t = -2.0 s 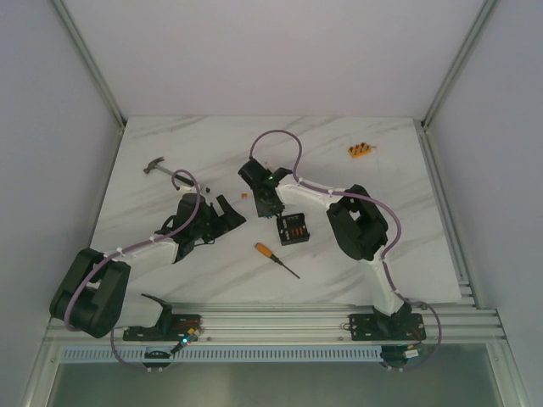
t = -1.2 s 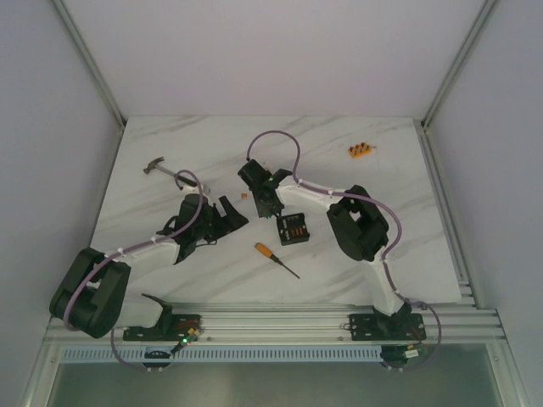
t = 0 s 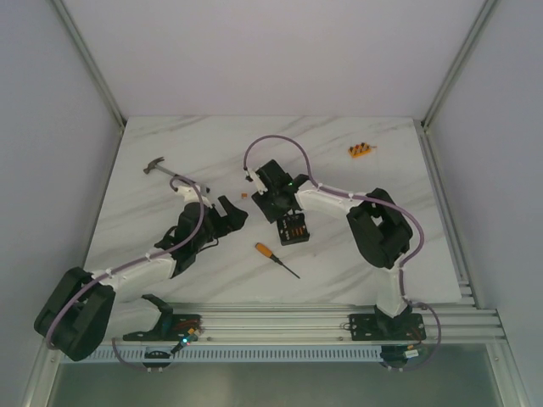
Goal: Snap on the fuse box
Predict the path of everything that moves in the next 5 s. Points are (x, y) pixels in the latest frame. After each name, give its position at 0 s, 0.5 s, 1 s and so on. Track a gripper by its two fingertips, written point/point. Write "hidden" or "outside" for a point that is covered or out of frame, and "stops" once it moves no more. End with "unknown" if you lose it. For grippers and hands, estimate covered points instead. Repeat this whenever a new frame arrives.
small blue fuse: hidden hidden hidden hidden (267, 220) (267, 220) (268, 226) (268, 232) (268, 242) (268, 242) hidden
left gripper: (223, 196)/(248, 215) (220, 197)/(245, 216) (218, 197)/(244, 217) (221, 199)/(248, 217) (221, 199)/(249, 216) (216, 200)/(242, 216) stops
right gripper: (270, 222)/(280, 216) (270, 223)/(280, 217) (270, 221)/(279, 216) (267, 217)/(276, 213) (263, 216)/(274, 213) (259, 220)/(273, 216) (260, 220)/(275, 216) (260, 220)/(277, 216) (260, 227)/(277, 221) (261, 240)/(279, 233) (266, 245)/(285, 241)

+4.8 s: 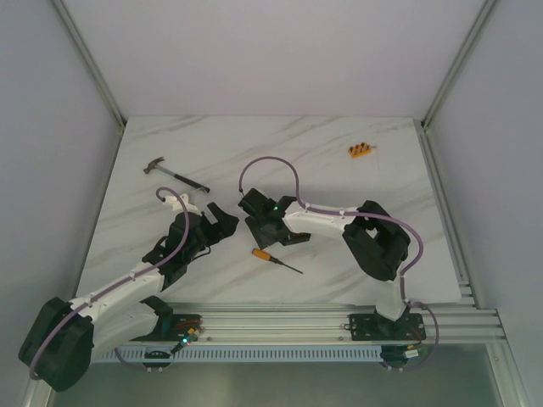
left gripper: (213, 203)/(238, 220) (213, 203)/(239, 220) (214, 203)/(239, 221) (213, 203)/(239, 221) (213, 203)/(239, 220) (213, 203)/(238, 220) (213, 203)/(238, 220) (214, 204)/(240, 222) (220, 205)/(247, 221) (239, 211)/(264, 225) (257, 214)/(271, 221)
right gripper: (262, 248)/(282, 242) (271, 241)/(290, 238) (266, 240)/(288, 239) (265, 238)/(285, 237) (264, 238)/(281, 236) (265, 238)/(278, 236) (265, 239)/(276, 236) (266, 239)/(275, 237) (266, 229)/(274, 227) (268, 218)/(274, 218) (269, 216)/(274, 218)

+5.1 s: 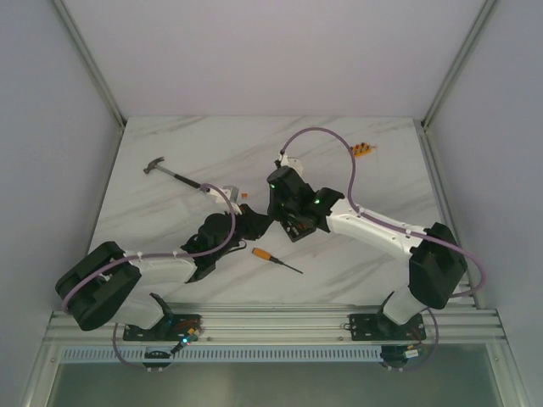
left gripper: (261, 215)/(272, 220) (267, 214)/(270, 217) (272, 216)/(273, 219) (277, 222)/(278, 225) (281, 227)/(282, 231) (282, 229)/(283, 232) (282, 228)/(283, 232) (269, 210)/(280, 221) (260, 196)/(280, 221) stops
right gripper: (269, 215)/(274, 218) (267, 212)/(272, 216) (274, 210)/(279, 216) (278, 215)/(282, 222) (282, 220)/(285, 227) (282, 220)/(285, 227) (282, 219)/(286, 227) (291, 213)/(297, 218) stops

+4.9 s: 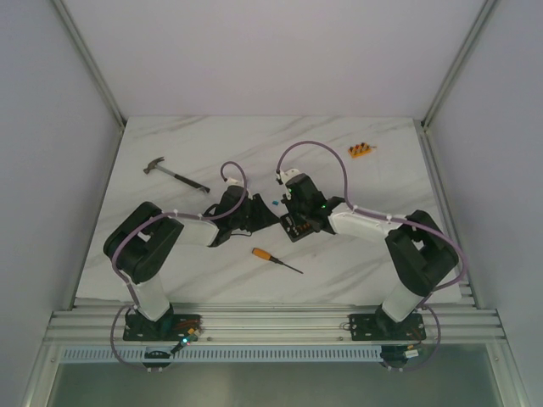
right gripper: (290, 214)/(296, 216) (289, 215)/(295, 217) (290, 220)/(296, 221) stops

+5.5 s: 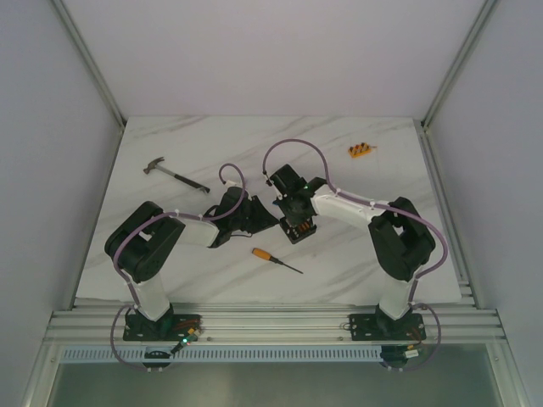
left gripper: (256, 195)/(279, 221) (256, 195)/(279, 221) (256, 195)/(279, 221) (256, 195)/(279, 222) (253, 197)/(276, 223) (247, 198)/(270, 223) (238, 196)/(261, 220) (228, 194)/(252, 218) (226, 193)/(249, 217) stops
right gripper: (291, 224)/(299, 221) (293, 220)/(301, 218) (295, 217)/(302, 215) (294, 218)/(301, 216) (291, 221)/(298, 219) (287, 220)/(295, 217) (280, 213)/(289, 209) (273, 205)/(283, 201) (284, 200)/(297, 196) (285, 206)/(297, 200) (279, 207)/(289, 200)

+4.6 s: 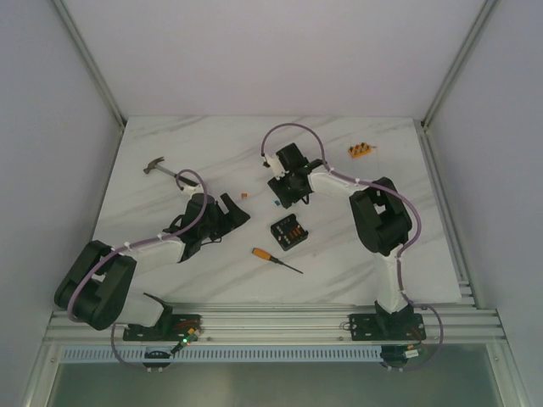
left gripper: (226, 193)/(249, 217) (224, 192)/(248, 215) (224, 192)/(248, 215) (224, 192)/(248, 215) (224, 192)/(248, 215) (224, 192)/(248, 215) (224, 192)/(248, 215) (228, 191)/(253, 214) (235, 190)/(260, 210) (245, 192)/(264, 207) (257, 196)/(268, 205)
right gripper: (284, 208)/(295, 202) (279, 205)/(289, 198) (279, 200)/(288, 195) (278, 199)/(288, 195) (278, 198)/(287, 196) (276, 198)/(285, 197) (275, 198)/(284, 197) (279, 204)/(287, 202) (279, 200)/(285, 201) (275, 196)/(279, 199) (270, 196)/(275, 201)

